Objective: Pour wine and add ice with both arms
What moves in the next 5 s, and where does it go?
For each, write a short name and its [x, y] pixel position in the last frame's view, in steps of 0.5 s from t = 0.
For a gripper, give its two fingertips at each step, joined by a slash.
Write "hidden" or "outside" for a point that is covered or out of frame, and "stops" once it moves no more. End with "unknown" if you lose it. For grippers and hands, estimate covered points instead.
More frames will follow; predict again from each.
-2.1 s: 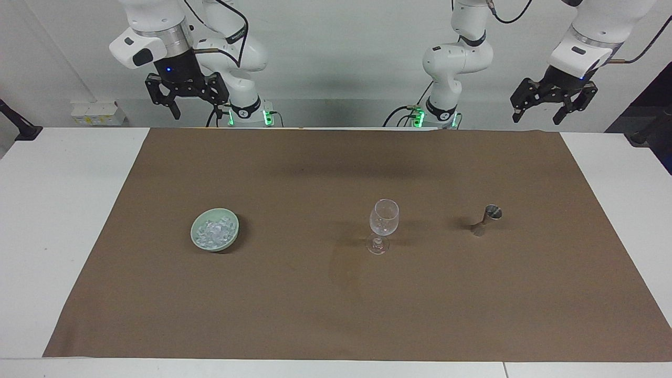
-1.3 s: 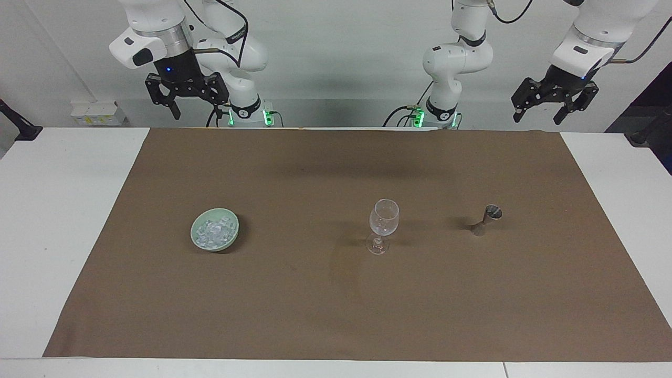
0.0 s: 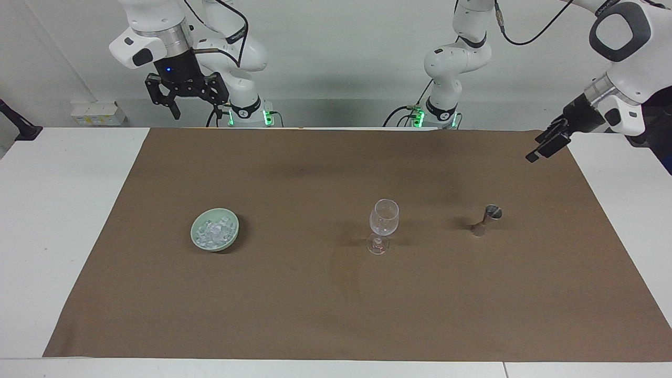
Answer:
robot's left gripper: [529, 158]/[538, 141] [537, 192]/[531, 169] [536, 216]/[523, 190] [525, 231]/[511, 205] [507, 233]/[494, 208] [496, 236]/[483, 212] [490, 237]/[477, 213] [489, 237]/[476, 214] stops

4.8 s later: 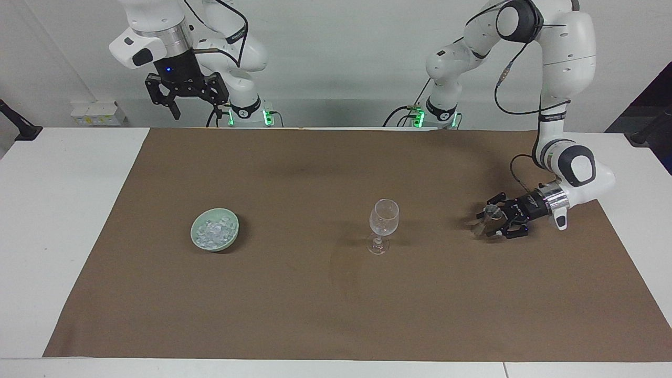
metal jigger: [486, 220] [486, 220] [487, 222] [488, 222] [490, 221] [490, 217] [478, 203] [457, 192] [436, 191] [426, 196] [416, 200]
robot's left gripper: [488, 235]/[478, 219] [489, 235]/[479, 219] [485, 231]/[481, 224] [484, 230]/[481, 224] [488, 228]/[484, 223] [487, 225]/[484, 219] [477, 213]/[473, 206] [456, 202]/[453, 195] [434, 201]/[432, 194] [427, 205]/[425, 199] [416, 209]/[414, 202]

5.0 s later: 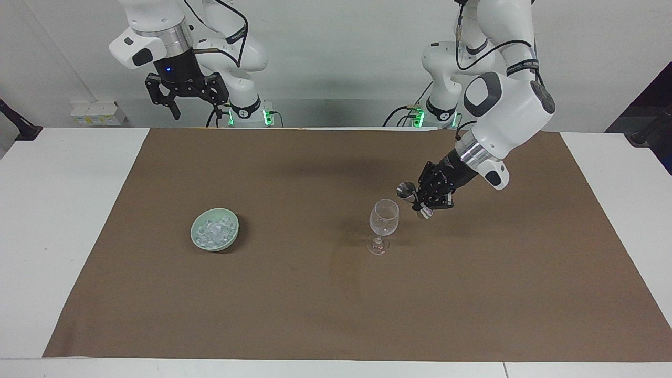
metal jigger: [415, 201] [413, 205] [411, 207] [408, 209] [407, 209] [406, 210] stops
robot's left gripper: [415, 209]/[413, 203] [412, 213]/[410, 207] [406, 216]/[405, 210] [408, 217]/[408, 212] [407, 217]/[408, 212] [407, 218]/[408, 213] stops

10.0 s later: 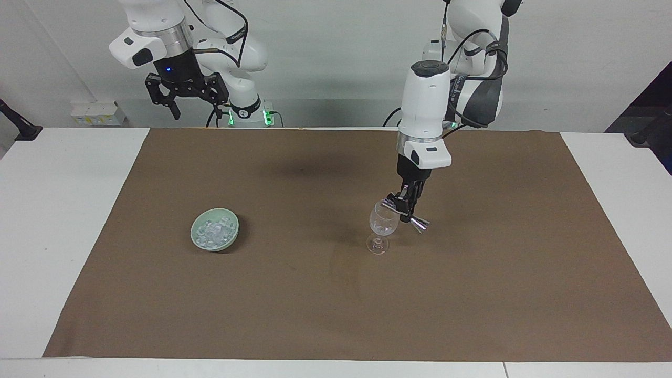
metal jigger: [404, 213] [417, 214] [448, 211] [474, 218] [487, 221] [492, 222] stops
robot's left gripper: [405, 221]/[408, 217] [417, 223]/[417, 218] [448, 220]/[445, 214] [477, 229]/[474, 222] [483, 229]/[480, 223] [490, 229]/[487, 223] [489, 229]/[486, 223] [490, 230]/[486, 225] [489, 231]/[486, 226] [495, 235]/[485, 220] [519, 234]/[504, 211]
robot's right gripper: [180, 117]/[219, 116] [180, 117]/[219, 116] [180, 117]/[219, 116] [180, 117]/[219, 116] [168, 117]/[207, 118] [160, 116]/[200, 116] [169, 149]/[206, 149] [185, 191]/[219, 190] [193, 213]/[226, 212] [192, 224]/[224, 224] [200, 228]/[230, 227]

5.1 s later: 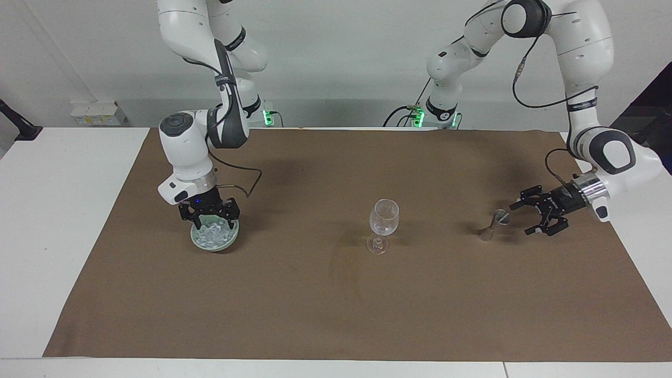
clear ice cube: [213, 228] [213, 228] [213, 228] [213, 228] [213, 228] [210, 227] [205, 226] [194, 222] [209, 202] [239, 176] [305, 162]
robot's left gripper: [527, 232]/[512, 210] [560, 218]/[551, 197] [561, 205]/[568, 191] [551, 191]/[572, 183] [516, 169]/[548, 166] [503, 152]/[537, 152] [510, 142]/[545, 142] [506, 135]/[541, 135] [504, 124]/[539, 125] [515, 123]/[549, 123] [514, 122]/[549, 123]
robot's right gripper: [200, 228]/[231, 227] [202, 228]/[231, 227] [202, 230]/[227, 230] [204, 230]/[228, 229] [206, 232]/[219, 232] [207, 232]/[215, 232] [201, 231]/[210, 231] [189, 229]/[199, 229] [191, 206]/[202, 206] [233, 182]/[244, 182] [302, 167]/[313, 167]

